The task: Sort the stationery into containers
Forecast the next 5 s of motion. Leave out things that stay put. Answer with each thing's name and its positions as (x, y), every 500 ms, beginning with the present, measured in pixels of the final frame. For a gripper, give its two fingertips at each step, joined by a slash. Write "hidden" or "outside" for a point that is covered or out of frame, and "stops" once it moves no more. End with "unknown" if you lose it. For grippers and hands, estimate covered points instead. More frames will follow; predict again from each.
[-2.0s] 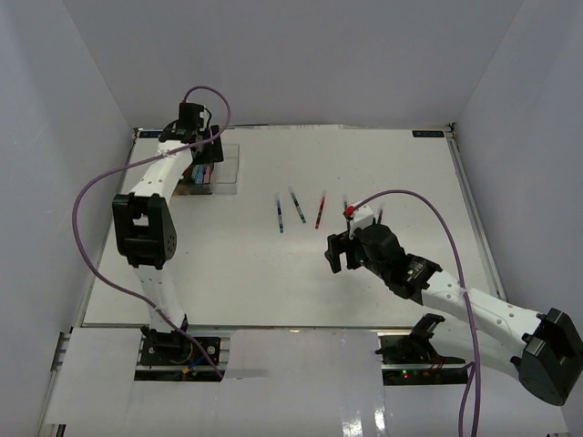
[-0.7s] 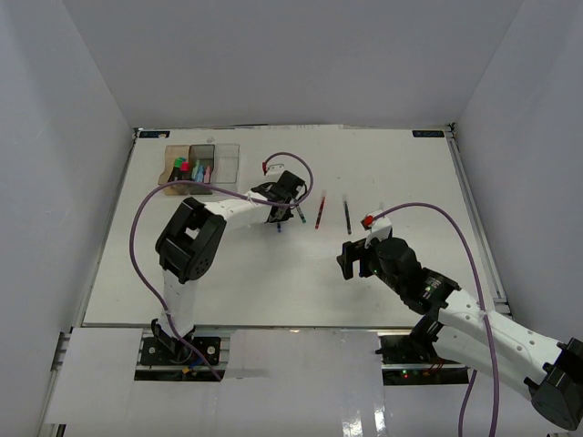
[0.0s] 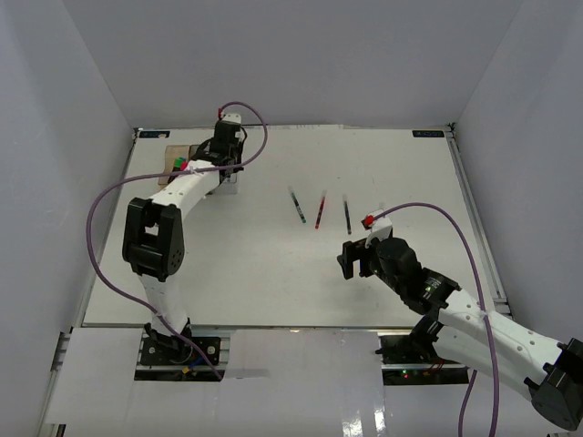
green pen: (297, 205) (297, 205) (297, 205) (297, 205) (296, 205) (292, 205) (254, 182) (230, 170) (225, 173) hidden (225, 175)
robot's left gripper: (231, 163)/(232, 163) (227, 161)/(228, 162) (220, 168)/(233, 168) (264, 183)/(285, 179) (285, 206)/(303, 203) (288, 204)/(293, 204) (262, 192)/(264, 192) (221, 158)/(224, 158) (217, 161)/(233, 163) (209, 162)/(236, 161) (219, 216)/(244, 213)
robot's right gripper: (338, 257)/(364, 246) (338, 258)/(365, 247) (339, 259)/(365, 248) (339, 258)/(365, 248) (340, 258)/(366, 248) (340, 259)/(366, 249) (339, 261)/(365, 250) (339, 262)/(365, 251) (339, 263)/(364, 253) (351, 233)/(380, 233) (369, 233)/(386, 235)

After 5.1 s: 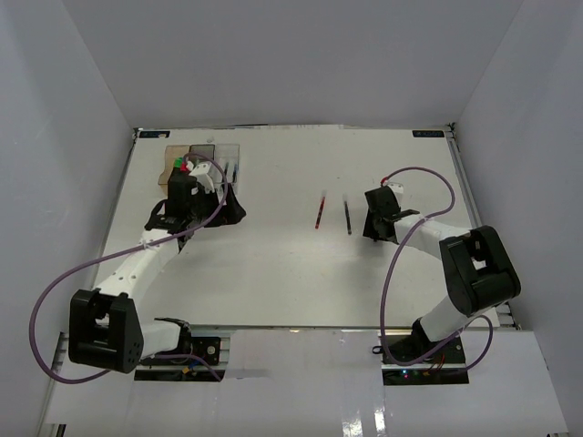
black pen: (347, 214) (347, 214) (347, 214) (347, 214) (347, 214) (347, 214) (347, 214) hidden hidden (327, 212) (320, 214)
purple pen: hidden hidden (329, 215) (311, 209) (282, 187) (224, 163) (220, 175) stops
robot's left gripper: (220, 214)/(244, 212) (245, 215)/(267, 213) (299, 208)/(318, 206) (324, 208)/(326, 208) (289, 182)/(291, 182) (224, 154)/(227, 154) (215, 161)/(231, 162) (202, 159)/(230, 155) (225, 220)/(248, 214) (278, 216)/(296, 212) (313, 209)/(324, 206)
robot's right gripper: (371, 232)/(383, 234) (372, 236)/(373, 236) (330, 228)/(331, 228) (321, 228)/(324, 227) (321, 231)/(348, 227) (335, 237)/(365, 232) (341, 234)/(370, 230) (345, 229)/(362, 227) (347, 224)/(349, 223) (330, 226)/(332, 226) (319, 226)/(321, 225)

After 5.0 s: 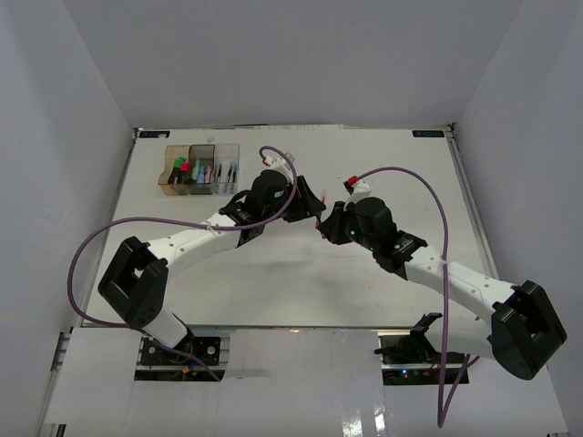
red pen: (321, 209) (321, 209) (321, 209) (321, 209) (321, 209) hidden hidden (311, 216) (308, 217) (301, 207) (232, 166)
black pen: (320, 215) (317, 202) (273, 181) (229, 166) (225, 175) hidden (225, 175) stops
robot's left gripper: (313, 209)/(324, 206) (320, 204)/(322, 204) (267, 168)/(269, 168) (225, 156)/(229, 157) (210, 157)/(236, 158) (206, 185)/(234, 181) (233, 228)/(255, 221) (280, 224)/(298, 217) (306, 212)/(314, 210) (305, 205)/(307, 205) (231, 155)/(232, 155)
robot's right gripper: (319, 226)/(321, 225) (316, 224)/(321, 222) (314, 230)/(340, 226) (320, 239)/(348, 234) (315, 229)/(342, 225) (317, 224)/(332, 222) (327, 225)/(328, 225) (315, 230)/(317, 230) (310, 228)/(312, 228) (301, 230)/(323, 225) (322, 239)/(349, 232)

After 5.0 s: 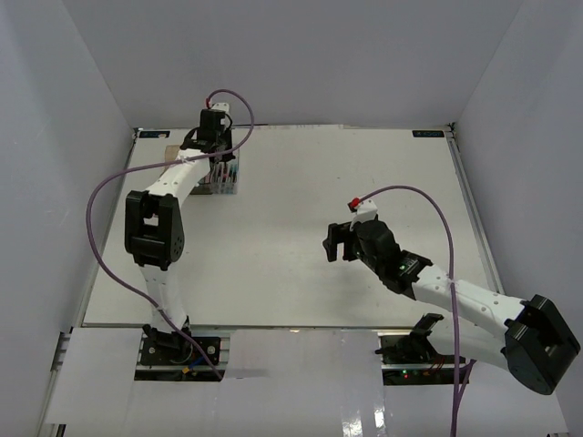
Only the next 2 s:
red pen: (224, 162) (230, 173) stops
robot's left gripper: (226, 154)/(228, 154) (216, 162)/(232, 164) (175, 158)/(207, 156) (164, 224)/(195, 218) (172, 232)/(201, 226)
robot's right gripper: (324, 242)/(350, 235) (332, 243)/(359, 235) (361, 221)/(393, 216) (389, 228)/(423, 224) (397, 232)/(431, 229)

